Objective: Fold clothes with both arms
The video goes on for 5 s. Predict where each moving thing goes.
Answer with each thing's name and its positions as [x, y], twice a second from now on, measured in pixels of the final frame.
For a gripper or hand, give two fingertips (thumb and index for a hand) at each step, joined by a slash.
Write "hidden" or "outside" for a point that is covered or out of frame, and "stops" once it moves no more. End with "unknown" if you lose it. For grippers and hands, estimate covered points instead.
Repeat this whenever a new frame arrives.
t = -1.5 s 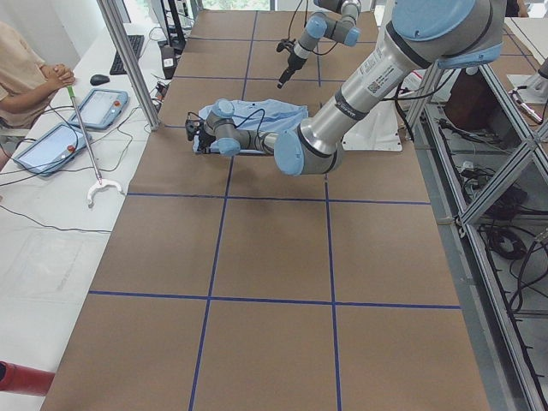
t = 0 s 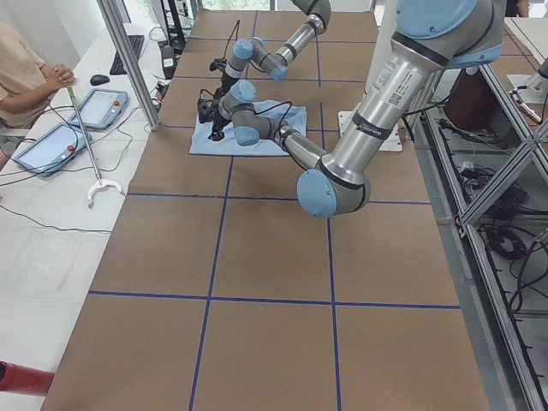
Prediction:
robot's left gripper: [210, 138]/[208, 122] [210, 139]/[208, 123] [209, 139]/[207, 123] [209, 139]/[207, 123] [209, 139]/[207, 124] [209, 141]/[208, 125] [210, 143]/[208, 127] [213, 145]/[210, 130] [213, 145]/[211, 130] [214, 144]/[212, 128] [222, 137]/[220, 122]
robot's right gripper: [216, 104]/[225, 97] [207, 105]/[217, 98] [210, 107]/[217, 102] [212, 108]/[217, 104] [214, 106]/[214, 106] [205, 96]/[205, 96] [203, 94]/[203, 94] [202, 92]/[203, 92] [202, 92]/[205, 89] [232, 92]/[237, 89] [273, 102]/[280, 98]

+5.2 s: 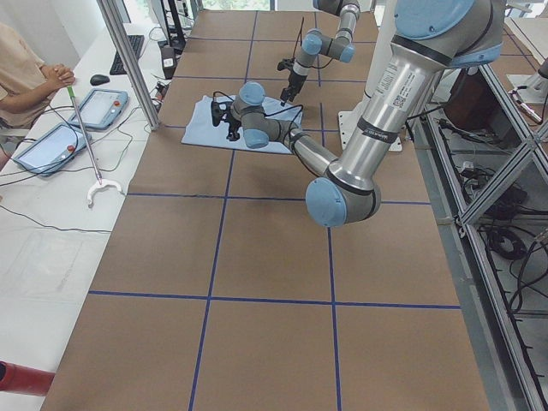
robot's left gripper: [229, 138]/[228, 123] [232, 138]/[230, 123] [232, 138]/[230, 123] [232, 138]/[230, 123] [232, 138]/[230, 123] [232, 138]/[230, 123] [235, 140]/[233, 125] [269, 138]/[265, 124] [296, 147]/[290, 135] [301, 150]/[296, 139] [302, 151]/[298, 142]

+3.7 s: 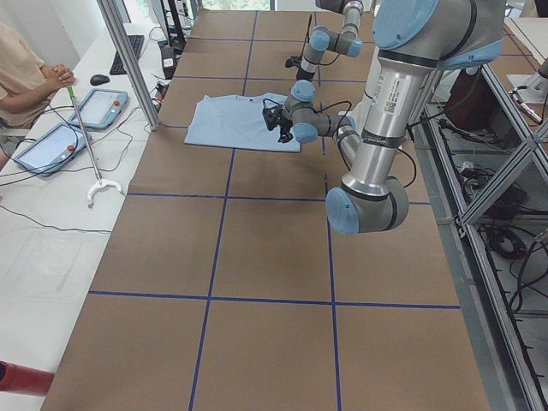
light blue shirt: [246, 122] [246, 122] [246, 122] [246, 122] [255, 122] [265, 122] [270, 123] [268, 123] [263, 124] [259, 125] [257, 126]
hand on the left: [67, 74]/[74, 79] [67, 74]/[74, 79] [67, 74]/[74, 79] [67, 74]/[74, 79] [67, 74]/[74, 79] [67, 74]/[74, 79] [59, 69]/[67, 74] [43, 60]/[54, 65] [33, 57]/[43, 61] [23, 54]/[32, 57] [24, 51]/[33, 54]
hand on the right: [61, 68]/[68, 71] [61, 68]/[68, 71] [61, 68]/[68, 71] [61, 68]/[68, 71] [60, 67]/[67, 71] [59, 67]/[66, 71] [53, 62]/[60, 67] [42, 54]/[47, 59] [34, 53]/[35, 58] [27, 52]/[24, 57] [28, 49]/[23, 54]
robot's left gripper: [284, 143]/[279, 130] [299, 149]/[293, 137] [302, 151]/[297, 140] [301, 150]/[299, 145] [299, 139]/[299, 138] [316, 125]/[315, 125] [328, 112]/[328, 112] [307, 106]/[307, 106] [281, 112]/[281, 112] [248, 124]/[248, 123] [210, 147]/[210, 137]
robot's right gripper: [293, 103]/[294, 102] [293, 103]/[294, 102] [293, 103]/[294, 103] [293, 103]/[294, 103] [294, 103]/[294, 102] [308, 102]/[308, 102] [322, 94]/[322, 94] [302, 88]/[302, 88] [276, 91]/[277, 90] [258, 96]/[259, 96] [225, 94]/[231, 89]

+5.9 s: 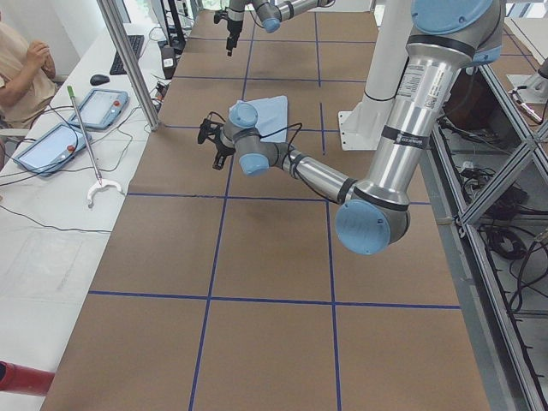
hand on the right: [39, 43]/[33, 45] [37, 41]/[32, 44] [36, 40]/[30, 43] [34, 39]/[28, 42] [34, 38]/[28, 42] [34, 38]/[27, 42] [31, 38]/[24, 44] [29, 38]/[22, 47] [32, 38]/[26, 46] [34, 38]/[30, 45] [37, 41]/[34, 48]
robot's left gripper: [216, 165]/[220, 153] [188, 216]/[197, 203] [182, 236]/[195, 214] [182, 246]/[198, 221] [196, 264]/[209, 236] [204, 267]/[217, 239] [202, 268]/[217, 241] [217, 286]/[232, 259] [223, 285]/[236, 256] [222, 277]/[235, 249] [223, 278]/[236, 249]
robot's right gripper: [229, 57]/[234, 49] [239, 42]/[242, 34] [251, 29]/[253, 22] [257, 23]/[259, 16] [266, 19]/[268, 12] [269, 18]/[270, 11] [269, 19]/[270, 12] [269, 19]/[270, 12] [268, 20]/[269, 12] [268, 19]/[269, 11] [273, 18]/[274, 11]

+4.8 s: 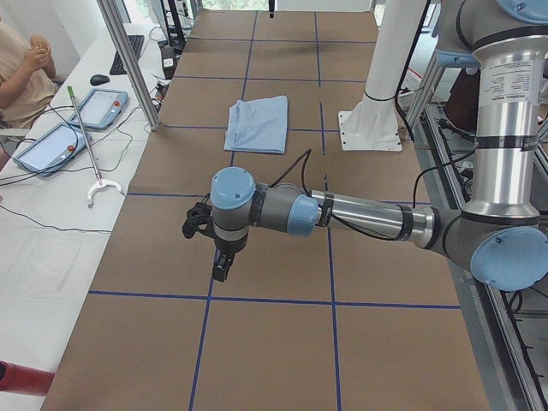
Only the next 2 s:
hand on the left: [38, 49]/[46, 51] [40, 55]/[49, 58] [42, 61]/[51, 65] [44, 67]/[54, 73] [44, 74]/[53, 80]
hand on the right: [36, 38]/[33, 45] [38, 46]/[37, 54] [40, 54]/[42, 64] [42, 62]/[46, 73] [49, 72]/[52, 85]

